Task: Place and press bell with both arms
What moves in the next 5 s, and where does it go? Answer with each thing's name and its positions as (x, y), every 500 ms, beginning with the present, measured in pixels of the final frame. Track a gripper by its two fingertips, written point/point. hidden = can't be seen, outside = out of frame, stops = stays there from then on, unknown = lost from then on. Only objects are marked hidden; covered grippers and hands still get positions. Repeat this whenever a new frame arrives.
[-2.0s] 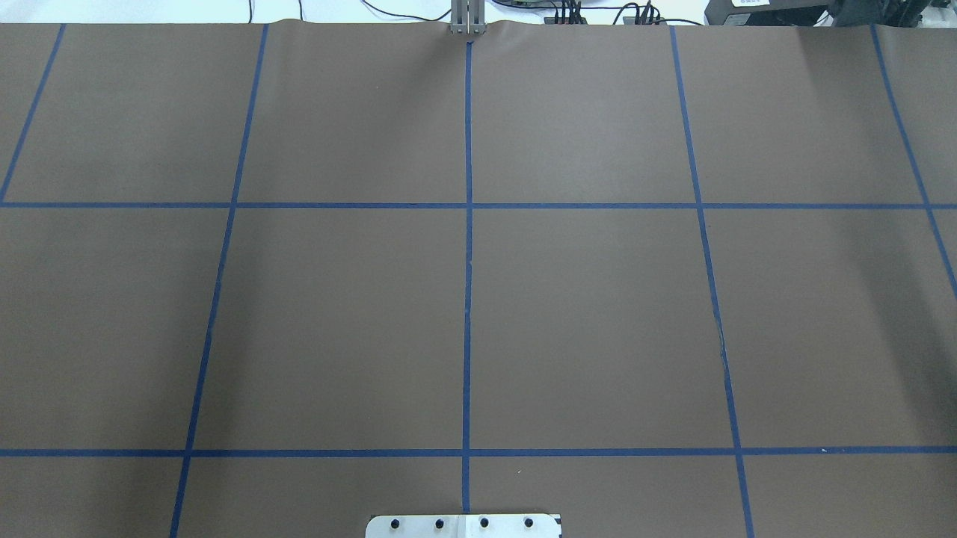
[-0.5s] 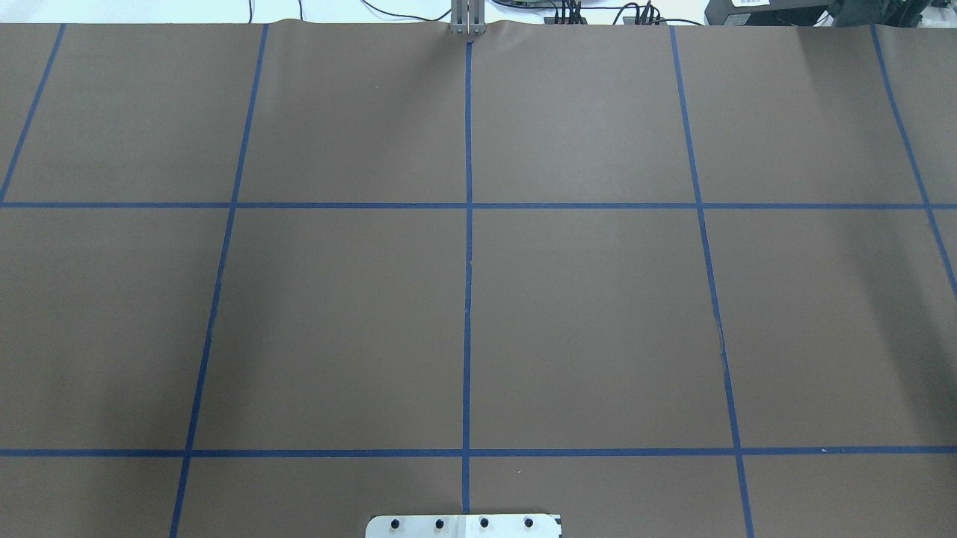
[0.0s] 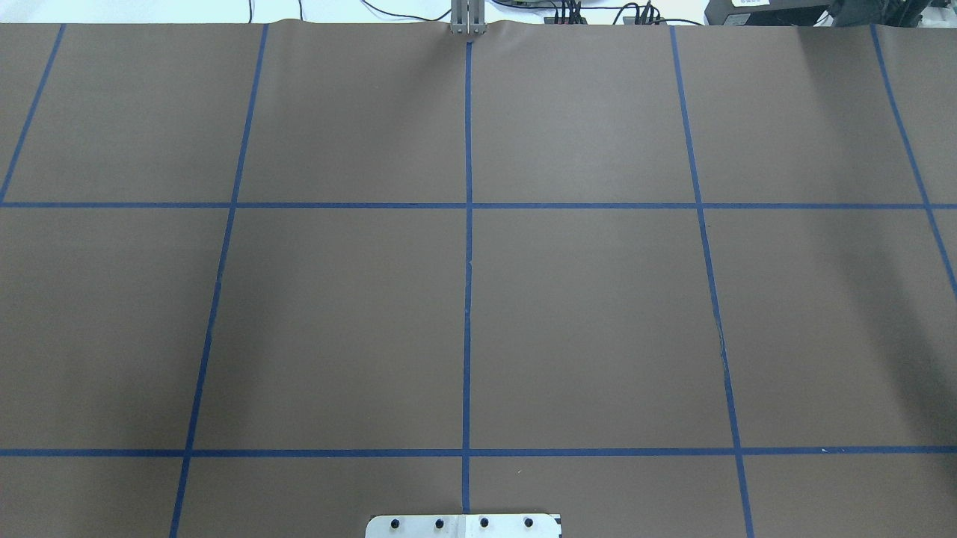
robot's right gripper: outside outside (896, 199)/(956, 192) (889, 204)/(948, 196) stops

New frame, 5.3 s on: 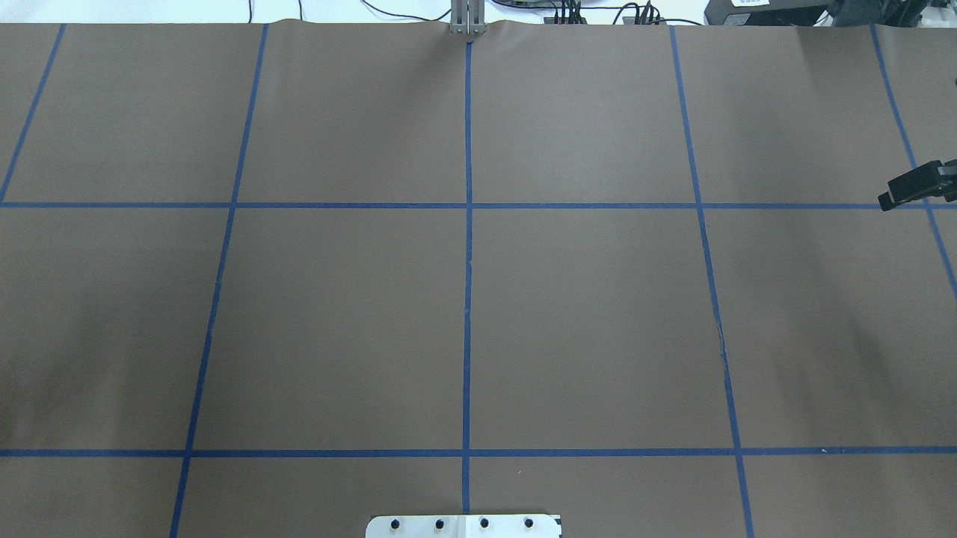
blue bell with cream button: hidden (13, 351) (176, 260) (308, 237) (413, 233) (452, 247) (460, 252) stops
robot's left gripper: outside (4, 353)/(39, 369) (162, 253)/(201, 264) (312, 227)/(353, 234) (403, 232)/(443, 235) (435, 251)/(474, 252) (445, 254)/(484, 255) (443, 245)/(496, 245) (412, 174)/(469, 174) (271, 116)/(327, 125) (61, 114)/(116, 130)
robot's right gripper: (884, 204)/(943, 195) (885, 205)/(944, 196) (885, 205)/(945, 197) (885, 204)/(944, 196) (885, 204)/(944, 196) (885, 204)/(944, 196) (885, 204)/(944, 196) (882, 202)/(941, 193) (849, 172)/(905, 161) (789, 169)/(842, 156) (699, 160)/(756, 149)

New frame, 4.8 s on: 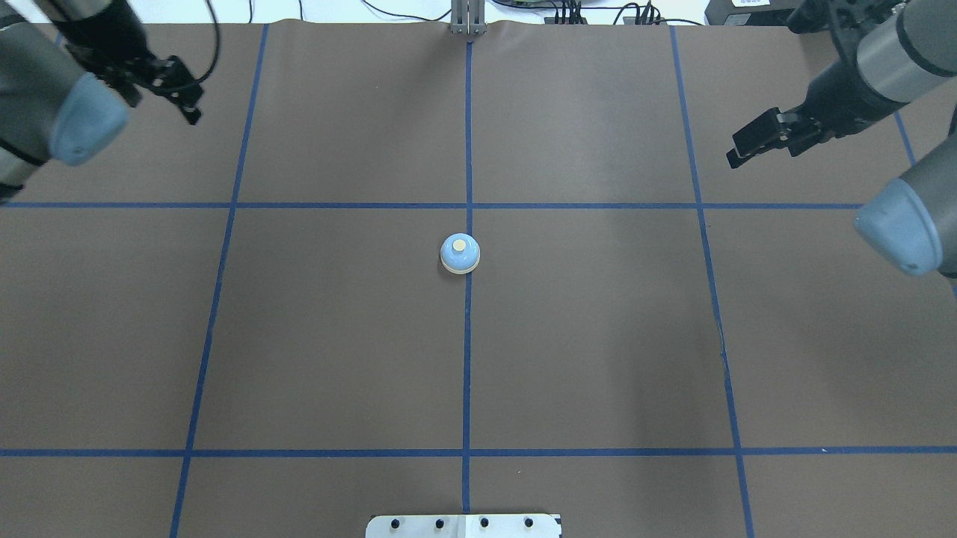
robot's left gripper: (148, 109)/(203, 124) outside outside outside outside stops
robot's right gripper: (734, 163)/(790, 151) (643, 170)/(703, 160) (547, 196)/(609, 188) (484, 225)/(538, 217) (458, 235)/(470, 233) (461, 241)/(461, 241) (464, 247)/(464, 247) (463, 249)/(463, 249) (457, 229)/(457, 229) (466, 168)/(495, 166) (586, 98)/(643, 94)

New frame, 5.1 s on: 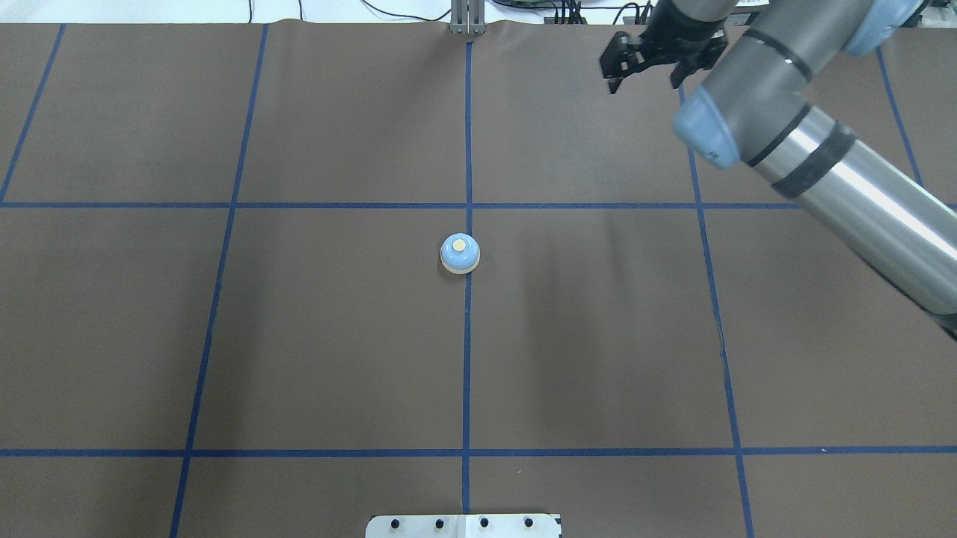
robot's right gripper: (614, 90)/(671, 85) (851, 71)/(902, 57) outside outside outside outside stops

